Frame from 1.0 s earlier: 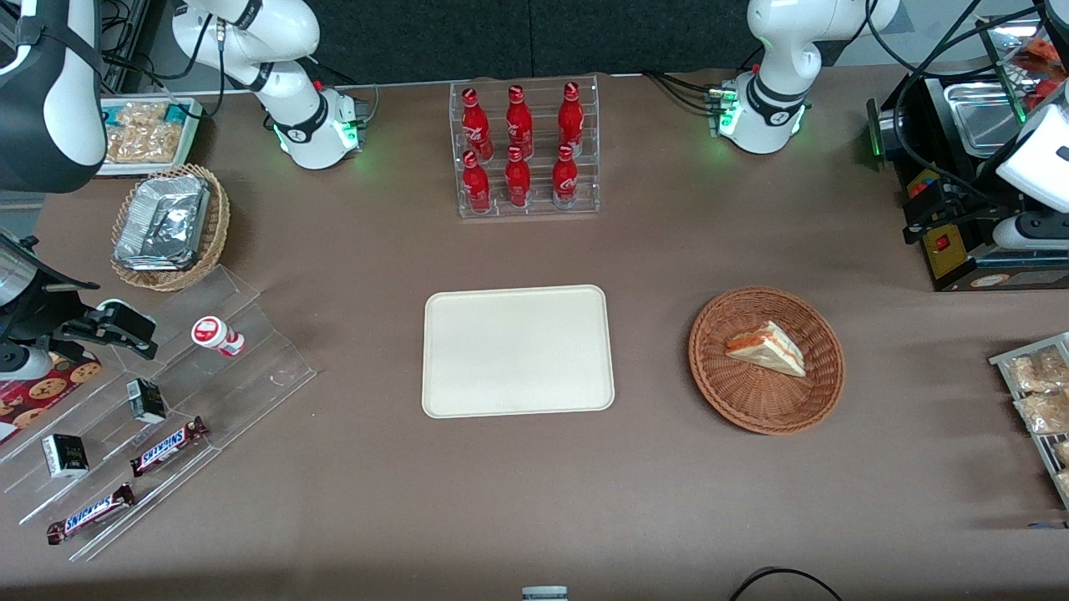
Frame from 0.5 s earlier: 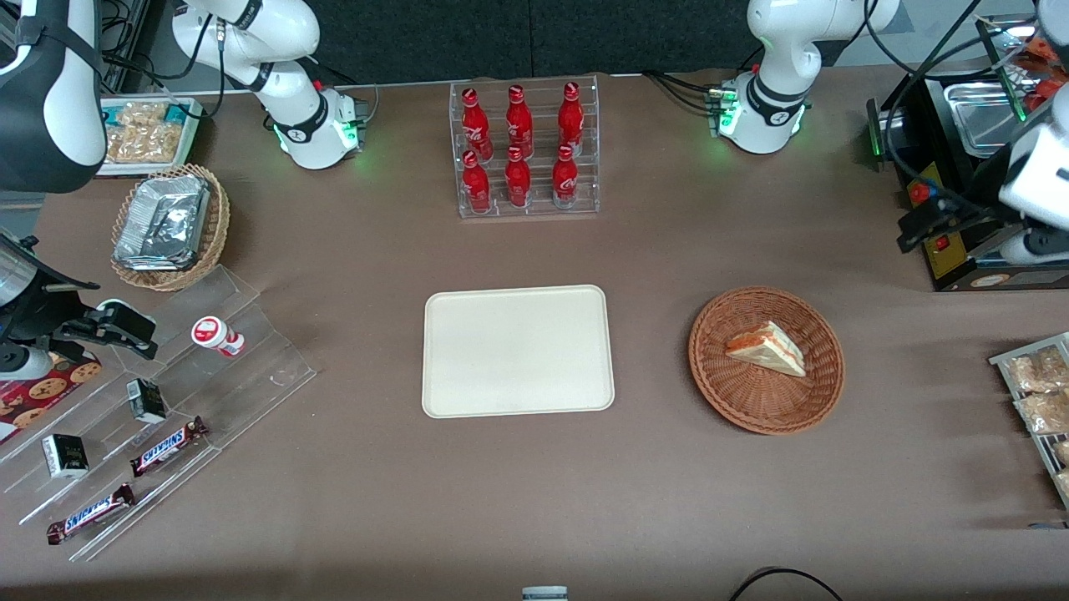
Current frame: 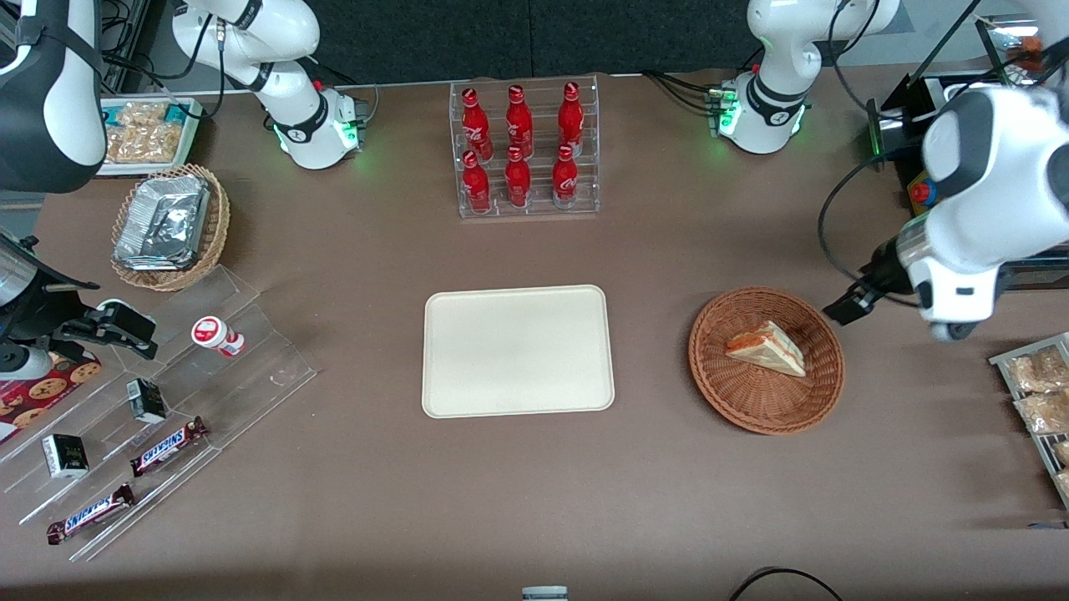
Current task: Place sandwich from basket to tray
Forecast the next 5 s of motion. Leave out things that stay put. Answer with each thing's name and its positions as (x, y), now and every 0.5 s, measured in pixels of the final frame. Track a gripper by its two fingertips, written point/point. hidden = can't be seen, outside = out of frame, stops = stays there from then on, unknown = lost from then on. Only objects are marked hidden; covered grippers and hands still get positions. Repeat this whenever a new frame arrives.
triangular sandwich: (767, 349) (767, 349) (767, 349) (767, 349) (753, 346) (716, 339) (615, 331) (544, 331) (527, 337) (516, 341) (516, 341)
gripper: (829, 314)/(862, 276) (792, 342)/(810, 301) (782, 353)/(792, 312) (764, 362)/(773, 322) (758, 355)/(761, 339) (736, 340)/(743, 330) (593, 311)/(603, 306) (514, 303)/(523, 302) (514, 327)/(522, 327) (507, 334)/(541, 333) (599, 333)/(655, 331)

